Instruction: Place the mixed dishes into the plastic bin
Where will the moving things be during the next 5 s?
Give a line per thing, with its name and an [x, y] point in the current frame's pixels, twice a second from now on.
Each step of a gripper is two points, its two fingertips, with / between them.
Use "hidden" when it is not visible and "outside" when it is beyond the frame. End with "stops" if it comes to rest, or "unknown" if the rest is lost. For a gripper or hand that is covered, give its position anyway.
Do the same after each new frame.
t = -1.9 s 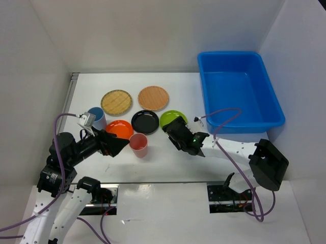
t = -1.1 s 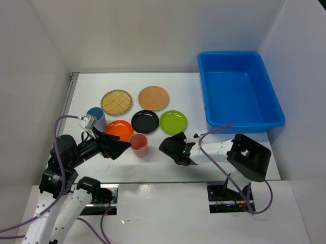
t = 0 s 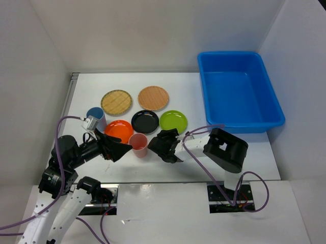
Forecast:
green plate: [173, 123] [173, 123] [174, 119] [170, 116] [169, 120] [173, 123] [175, 121] [185, 99] [202, 86] [220, 85] [223, 90]
robot's right gripper: [164, 131]/[168, 139] [166, 126]/[170, 135] [170, 125]/[171, 131] [171, 129]/[171, 129] [171, 132]/[171, 132] [176, 136]/[176, 136] [179, 135]/[179, 135] [179, 119]/[179, 119] [233, 89]/[233, 89] [228, 94]/[228, 94] [228, 99]/[228, 99]

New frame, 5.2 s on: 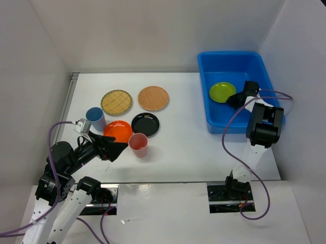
light brown woven plate: [153, 98] [153, 98] [153, 98] [153, 98] [153, 98] [153, 98] [153, 98] [153, 98] [154, 91] [184, 70] [231, 78]
robot's left gripper: [116, 138]/[127, 143] [115, 134]/[127, 139] [116, 132]/[128, 137] [118, 131]/[129, 135] [118, 133]/[128, 138] stops
robot's right gripper: [227, 102]/[227, 102] [226, 93]/[232, 106] [220, 61]/[232, 74] [160, 84]/[171, 92] [152, 102]/[162, 109] [161, 108]/[167, 115] [160, 106]/[163, 110] [160, 105]/[161, 106] [162, 101]/[162, 101] [196, 67]/[196, 67] [241, 88]/[241, 89]

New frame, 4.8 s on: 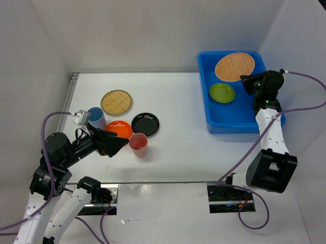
light brown woven plate: [235, 67] [226, 94] stops
black plate: [145, 125] [145, 125] [145, 125] [145, 125] [145, 125] [145, 125] [145, 125] [148, 120] [193, 80] [232, 88] [228, 97]
robot's right gripper: [241, 77]/[241, 77] [234, 100]/[234, 101] [232, 94]/[236, 105] [202, 48]/[214, 59] [158, 104]/[165, 106] [159, 120]/[164, 122] [157, 124]/[160, 124] [156, 124]/[156, 124] [208, 82]/[208, 82] [242, 95]/[242, 95] [237, 102]/[237, 102]

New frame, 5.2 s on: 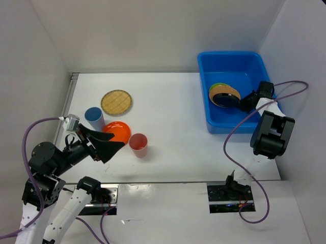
black plate: [227, 100] [223, 92] stops
yellow bamboo plate: [116, 102] [116, 102] [116, 102] [116, 102] [116, 102] [116, 102] [116, 102] [117, 100] [153, 66] [200, 63] [221, 86]
robot's left gripper: [115, 134]/[124, 142] [115, 134]/[124, 142] [114, 133]/[123, 140] [109, 130]/[119, 137] [110, 130]/[120, 135] [110, 130]/[120, 135] [110, 130]/[120, 135] [110, 131]/[120, 137] [111, 132]/[120, 139] [116, 130]/[126, 136] [118, 132]/[128, 137]
robot's right gripper: [236, 105]/[237, 107] [230, 83]/[240, 95] [147, 67]/[157, 71] [135, 100]/[144, 102] [129, 99]/[136, 101] [129, 105]/[135, 107] [127, 105]/[130, 107] [128, 104]/[128, 104] [144, 66]/[144, 67] [210, 60]/[210, 60] [253, 93]/[253, 93]

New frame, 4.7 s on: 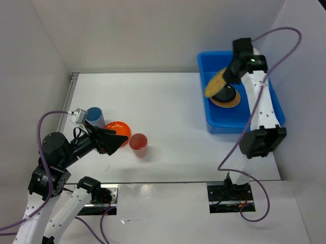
yellow bamboo plate: [217, 82] [226, 89] [232, 95] [225, 96] stops
pink cup: [139, 145] [139, 145] [139, 145] [139, 145] [139, 145] [146, 136] [173, 113] [207, 97] [219, 106] [227, 114] [237, 113]
robot's left gripper: [117, 131]/[127, 136] [118, 133]/[129, 137] [118, 134]/[131, 136] [121, 138]/[135, 140] [123, 140]/[135, 140] [133, 144]/[133, 144] [163, 100]/[163, 100] [206, 94]/[206, 94] [212, 103]/[212, 103] [212, 106]/[222, 110] [192, 84]/[207, 89]
robot's right gripper: [228, 81]/[228, 81] [247, 101]/[247, 101] [243, 99]/[243, 99] [236, 95]/[241, 106] [237, 83]/[244, 96] [208, 67]/[219, 77] [220, 62]/[231, 70] [246, 65]/[253, 68] [244, 72]/[252, 74] [243, 76]/[251, 78] [264, 77]/[270, 77]

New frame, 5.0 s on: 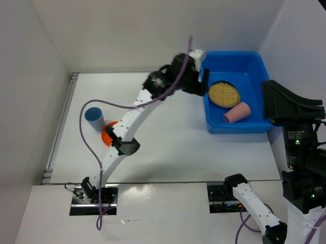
blue cup: [95, 119] [95, 119] [95, 119] [95, 119] [95, 119] [91, 99] [113, 97] [127, 100] [132, 99] [141, 94] [203, 67]
robot's left gripper: [192, 84]/[207, 89] [96, 92]/[113, 89] [74, 113]/[85, 107] [79, 115]/[90, 110] [82, 119]/[91, 115] [79, 113]/[79, 113] [112, 96]/[112, 96] [121, 101]/[121, 101] [118, 101]/[125, 101] [120, 94]/[135, 93] [91, 82]/[110, 81]
robot's right gripper: [264, 77]/[270, 77] [227, 76]/[236, 77] [203, 84]/[212, 87] [198, 87]/[208, 90] [188, 89]/[198, 92] [147, 108]/[161, 108] [124, 106]/[134, 105] [130, 101]/[138, 101] [139, 98]/[139, 98] [150, 94]/[150, 94] [214, 68]/[214, 68]

